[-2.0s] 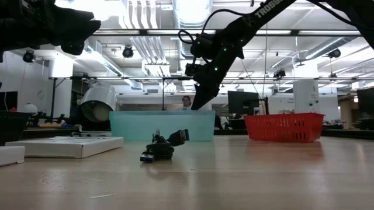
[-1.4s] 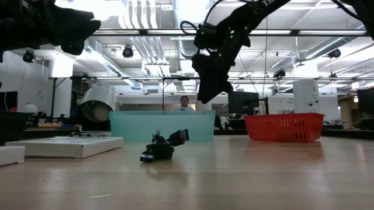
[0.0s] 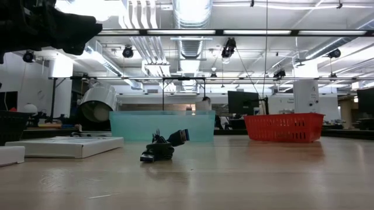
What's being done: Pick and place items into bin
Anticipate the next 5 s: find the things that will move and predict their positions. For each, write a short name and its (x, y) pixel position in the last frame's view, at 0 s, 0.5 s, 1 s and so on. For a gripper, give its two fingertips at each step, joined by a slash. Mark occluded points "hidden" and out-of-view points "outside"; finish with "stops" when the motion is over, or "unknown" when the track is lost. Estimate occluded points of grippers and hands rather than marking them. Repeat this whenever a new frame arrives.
robot's right gripper: outside outside outside outside outside outside outside outside (343, 102)/(344, 102) (280, 55)/(280, 55) (235, 50)/(235, 50)

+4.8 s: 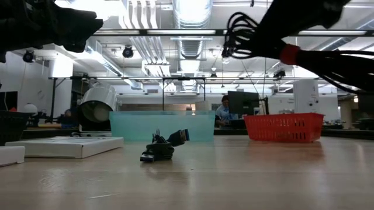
black cable bundle with red strap: (307, 57) (250, 65) (202, 72) (190, 77) (178, 82) (165, 93) (152, 105) (149, 128) (149, 132) stops
robot's right gripper: (253, 45)/(254, 45) (211, 56)/(211, 56) (175, 69)/(176, 69) (165, 70)/(165, 70) (159, 70)/(160, 71) (162, 80)/(162, 80) (163, 81)/(163, 83) (163, 82)/(164, 85) (155, 73)/(155, 75) (158, 67)/(152, 67) (156, 108)/(143, 97)

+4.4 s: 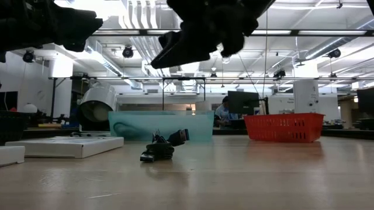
coiled black USB cable: (162, 147) (162, 147) (162, 147) (162, 147) (165, 146) (140, 139) (137, 84) (154, 77) (174, 93) (177, 121) (177, 134)
robot's right gripper: (156, 65)/(152, 66) (156, 114)/(144, 102) (166, 118)/(151, 107) (168, 143)/(152, 130) (165, 143)/(152, 133) (161, 138)/(161, 138) (162, 97)/(162, 97) (169, 82)/(169, 82) (190, 101)/(190, 101) (192, 104)/(192, 104) (186, 100)/(188, 100)

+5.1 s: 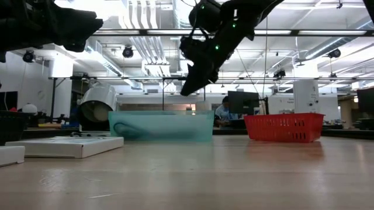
robot's left gripper: (101, 24)/(95, 19) (101, 24)/(95, 19) (101, 24)/(95, 19) (103, 30)/(97, 26) (110, 34)/(105, 30) (130, 52)/(132, 43) (104, 79)/(113, 74) (92, 108)/(102, 106) (85, 127)/(95, 128) (83, 136)/(92, 138) (87, 138)/(88, 138)
robot's right gripper: (181, 96)/(183, 96) (201, 76)/(202, 77) (251, 27)/(250, 28) (281, 25)/(280, 26) (286, 27)/(285, 27) (286, 27)/(285, 27) (286, 27)/(285, 27) (286, 27)/(285, 27) (285, 30)/(284, 30) stops

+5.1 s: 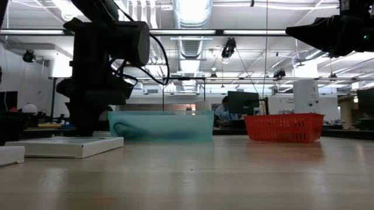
thin looped black cable: (84, 135) (140, 100) (154, 93) (162, 88) hidden hidden hidden hidden hidden hidden hidden
robot's left gripper: (87, 137)/(87, 137) (144, 95)/(145, 95) (166, 79)/(166, 79) (160, 84)/(161, 85) (133, 93)/(135, 93) (87, 90)/(90, 91) (98, 98)/(105, 96) (75, 93)/(92, 93) (68, 95)/(87, 95) (53, 123)/(71, 128) (51, 131)/(68, 136)

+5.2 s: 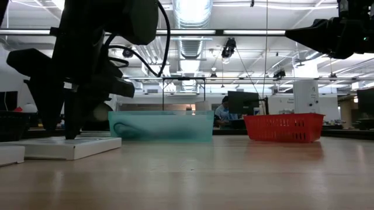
large flat white box: (61, 148) (60, 148) (60, 148) (58, 148) (54, 149) (52, 147) (58, 128) (47, 97) (19, 81) (4, 82) (2, 100)
robot's left gripper: (52, 130)/(69, 135) (51, 126)/(68, 130) (42, 130)/(58, 135) (41, 140)/(58, 145) (51, 144)/(54, 145) (58, 144)/(58, 144) (80, 113)/(80, 113) (59, 83)/(59, 83) (11, 68)/(11, 68) outside outside

